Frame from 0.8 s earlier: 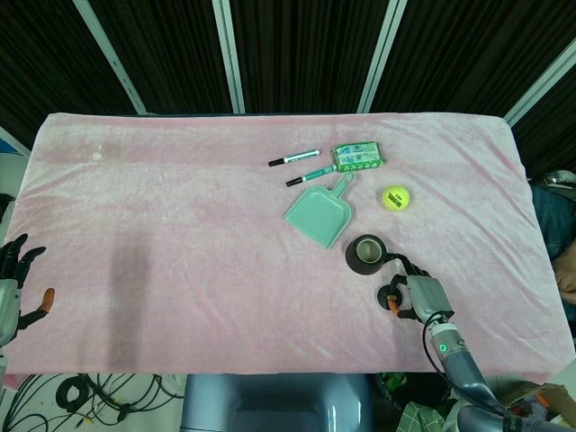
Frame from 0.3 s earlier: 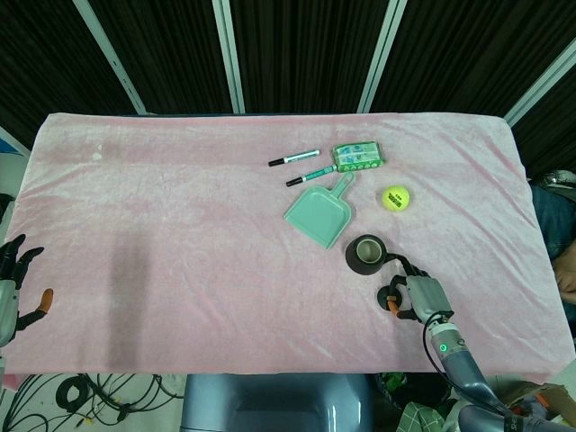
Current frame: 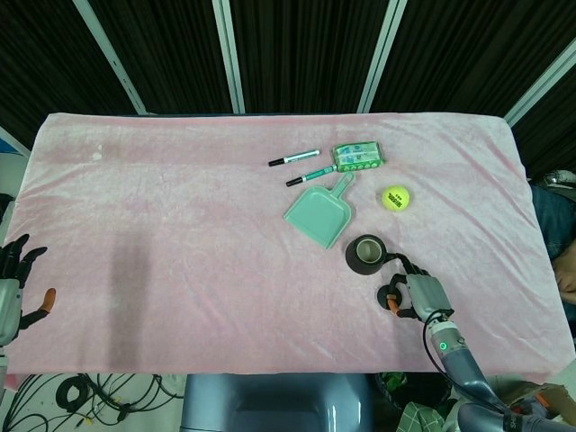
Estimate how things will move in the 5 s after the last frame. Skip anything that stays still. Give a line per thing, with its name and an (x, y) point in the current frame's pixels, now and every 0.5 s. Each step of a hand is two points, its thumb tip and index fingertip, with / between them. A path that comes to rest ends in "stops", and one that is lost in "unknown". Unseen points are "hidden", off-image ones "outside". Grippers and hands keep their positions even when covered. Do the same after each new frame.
black round teapot lid: (390, 297) (391, 291) (398, 264) (393, 245) (379, 243) (379, 247) (374, 249) stops
right robot hand: (390, 300)/(391, 295) (392, 293)/(393, 290) (398, 266)/(401, 262) (393, 247)/(396, 243) (378, 244)/(380, 240) (378, 248)/(380, 244) (373, 251)/(375, 247) (370, 250)/(372, 247) (371, 251)/(373, 248) (372, 253)/(374, 249) (374, 255)/(375, 250)

